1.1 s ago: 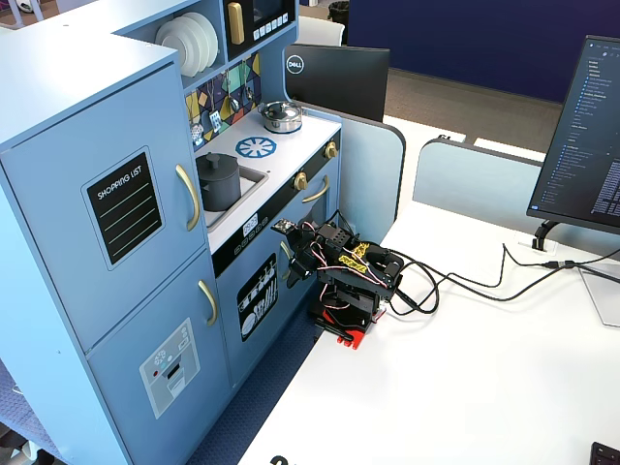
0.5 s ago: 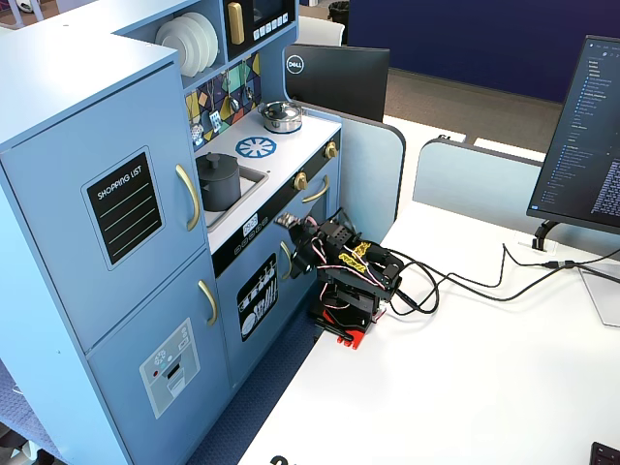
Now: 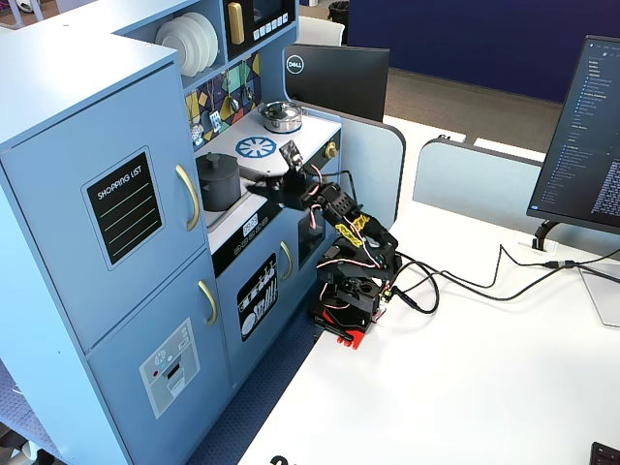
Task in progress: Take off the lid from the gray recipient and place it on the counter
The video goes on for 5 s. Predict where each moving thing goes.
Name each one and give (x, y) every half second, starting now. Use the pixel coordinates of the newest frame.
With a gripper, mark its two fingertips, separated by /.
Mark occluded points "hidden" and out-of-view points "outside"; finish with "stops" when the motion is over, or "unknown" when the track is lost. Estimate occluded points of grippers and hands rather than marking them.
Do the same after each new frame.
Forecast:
gray pot lid: (217, 166) (217, 166) (217, 166) (217, 165) (230, 161) (251, 154) (272, 147) (273, 154) stops
black robot gripper: (246, 189)/(249, 186) (225, 170)/(239, 157) (208, 169)/(225, 157) (202, 167)/(211, 158) (216, 161)/(221, 155) (240, 153)/(245, 148) (264, 145)/(269, 141) (265, 152)/(271, 147) (260, 157)/(272, 151) (260, 177)/(276, 170) (270, 228)/(278, 223)

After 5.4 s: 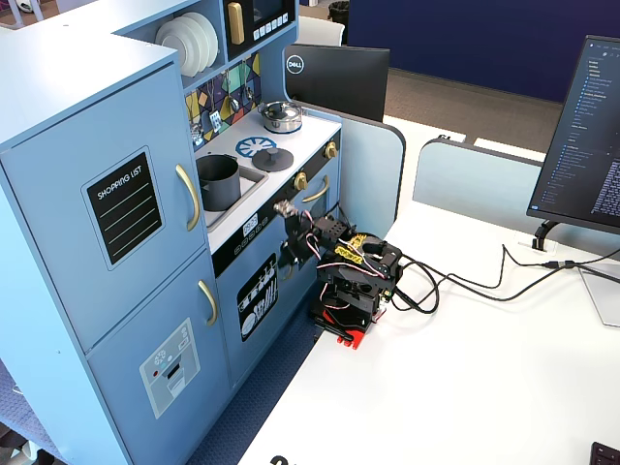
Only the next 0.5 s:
black robot gripper: (278, 268)/(280, 265) (286, 282)/(288, 279)

